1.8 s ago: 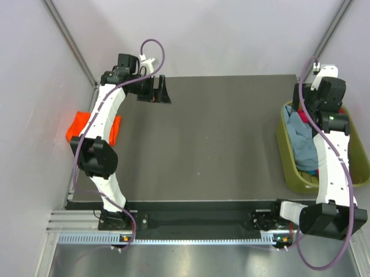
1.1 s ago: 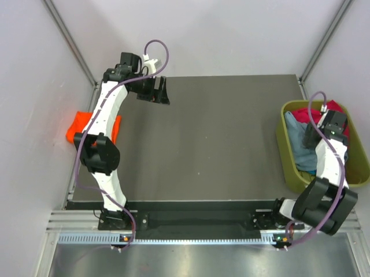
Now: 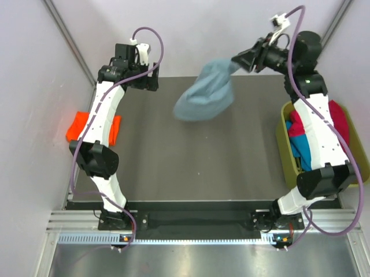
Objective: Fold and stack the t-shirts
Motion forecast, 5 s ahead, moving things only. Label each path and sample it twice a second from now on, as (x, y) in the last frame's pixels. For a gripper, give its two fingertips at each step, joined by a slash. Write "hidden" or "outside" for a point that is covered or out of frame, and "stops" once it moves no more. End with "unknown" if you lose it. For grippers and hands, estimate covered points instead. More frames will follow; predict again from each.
grey-blue t-shirt: (207, 93) (191, 126) (190, 128) (187, 119) (184, 106) (193, 104) (213, 107) (190, 108) (172, 134) (172, 134) (173, 130)
robot's left gripper: (139, 84)/(158, 87) (147, 99)/(163, 101) (178, 115)/(189, 117) (183, 112)/(183, 112) (173, 39)/(173, 39) (192, 67)/(192, 67) (242, 69)/(242, 69) (145, 52)/(146, 52) (134, 103)/(147, 112) (143, 109)/(156, 117) (143, 108)/(156, 115)
robot's right gripper: (233, 57)/(239, 54) (228, 112)/(235, 110) (224, 115)/(231, 113) (225, 114)/(232, 111) (227, 110)/(234, 108) (233, 108)/(241, 106) (305, 79)/(315, 84) (280, 88)/(288, 92) (227, 102)/(234, 101) (202, 122)/(208, 120) (207, 124)/(208, 124)

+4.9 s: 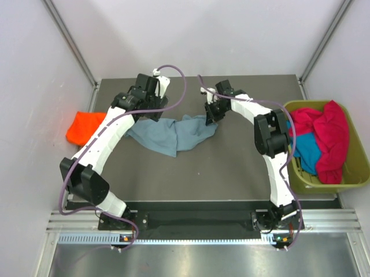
grey-blue t-shirt: (172, 134) (176, 118) (178, 112) (180, 106) (182, 100) (218, 119) (221, 124) (220, 125) (219, 122) (206, 90) (204, 112)
robot's left gripper: (143, 108)/(156, 115) (145, 105)/(158, 111) (171, 103)/(183, 108) (152, 89)/(166, 91) (145, 86)/(159, 88) (163, 98)/(174, 100) (181, 118)/(190, 119) (193, 116)/(201, 117) (195, 117)/(195, 117) (163, 71)/(163, 71) (155, 102)/(167, 106)
robot's right gripper: (207, 125)/(207, 125) (218, 77)/(218, 77) (241, 52)/(241, 52) (187, 48)/(187, 48) (207, 62)/(207, 62) (252, 83)/(252, 83) (250, 97)/(250, 97) (250, 100)/(251, 100) (251, 99)/(252, 99) (257, 69)/(258, 69) (246, 107)/(246, 106)

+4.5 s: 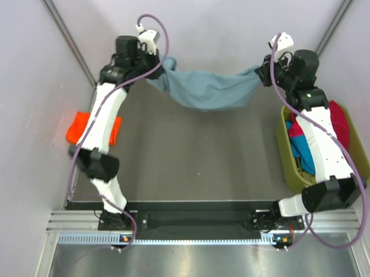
grey-blue t-shirt: (206, 88) (204, 110) (202, 132) (201, 148) (199, 143) (199, 134) (203, 117) (203, 119) stops
robot's left gripper: (165, 71)/(165, 71) (154, 101)/(166, 105) (159, 124)/(168, 126) (162, 135)/(168, 136) (167, 132)/(167, 132) (159, 73)/(159, 73) (148, 92)/(148, 92) (150, 103)/(150, 103) (151, 106)/(151, 106) stops
robot's right gripper: (257, 69)/(258, 69) (247, 105)/(247, 104) (243, 110)/(243, 109) (243, 109)/(243, 108) (244, 108)/(244, 108) (255, 73)/(256, 73) (239, 112)/(241, 110) (222, 94)/(228, 90) (213, 97)/(217, 96) (215, 89)/(219, 89) (215, 94)/(218, 95)

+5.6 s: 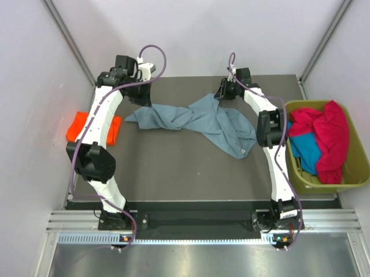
grey-blue t-shirt: (203, 122) (203, 122) (203, 122) (203, 122) (203, 122) (204, 121) (207, 109) (210, 86) (188, 109) (180, 156) (191, 130)
robot's left gripper: (151, 106)/(151, 106) (152, 105)/(152, 105) (153, 105)/(153, 105) (153, 104)/(153, 104) (154, 104)/(154, 104) (156, 105)/(156, 105) (153, 87)/(153, 87) (136, 61)/(136, 61) (105, 49)/(105, 49) (124, 80)/(124, 80) (151, 67)/(151, 67)
robot's right gripper: (214, 98)/(217, 99) (215, 98)/(219, 98) (217, 98)/(221, 98) (213, 101)/(216, 102) (213, 98)/(216, 99) (216, 95)/(216, 95) (224, 74)/(224, 74) (268, 17)/(268, 17) (291, 42)/(291, 42) (256, 112)/(256, 112) (266, 47)/(266, 47)

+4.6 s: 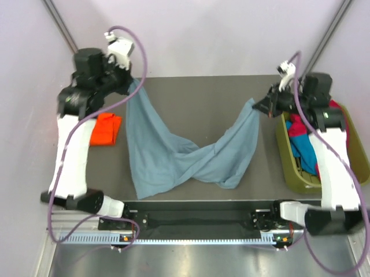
grey-blue t-shirt: (187, 152) (193, 122) (194, 126) (204, 140) (204, 140) (204, 140) (208, 138) (212, 135) (217, 136) (219, 146) (219, 146)
robot's left gripper: (133, 79)/(133, 79) (149, 63)/(149, 63) (146, 76)/(146, 76) (154, 109)/(154, 109) (150, 114)/(150, 114) (151, 116)/(151, 116) (150, 116)/(150, 116) (148, 116)/(148, 116) (148, 116)/(148, 116) (149, 115)/(149, 115) (150, 113)/(150, 113)
robot's right gripper: (254, 105)/(254, 105) (267, 48)/(267, 48) (241, 128)/(244, 127) (227, 85)/(232, 85) (210, 100)/(213, 102) (197, 106)/(201, 108) (192, 109)/(194, 109) (191, 110)/(191, 110) (230, 105)/(230, 105) (224, 135)/(231, 134) (234, 128)/(241, 130)

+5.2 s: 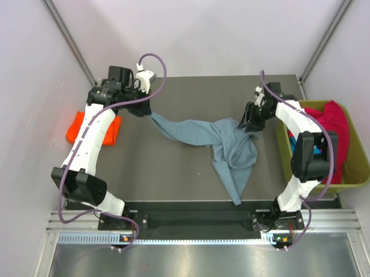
robot's left gripper: (151, 113)/(151, 113) (152, 112)/(152, 112) (152, 112)/(152, 112) (151, 114)/(151, 114) (151, 113)/(151, 113) (152, 112)/(152, 112) (152, 112)/(152, 112) (152, 112)/(152, 112) (151, 111)/(151, 111) (148, 103)/(148, 103) (145, 99)/(145, 99)
robot's right gripper: (239, 129)/(245, 131) (246, 132)/(253, 134) (251, 136)/(257, 139) (245, 124)/(251, 126) (239, 128)/(244, 130) (247, 128)/(252, 130) (258, 133)/(263, 135) (256, 134)/(262, 135) (257, 130)/(257, 130) (249, 86)/(249, 86) (248, 112)/(257, 116)

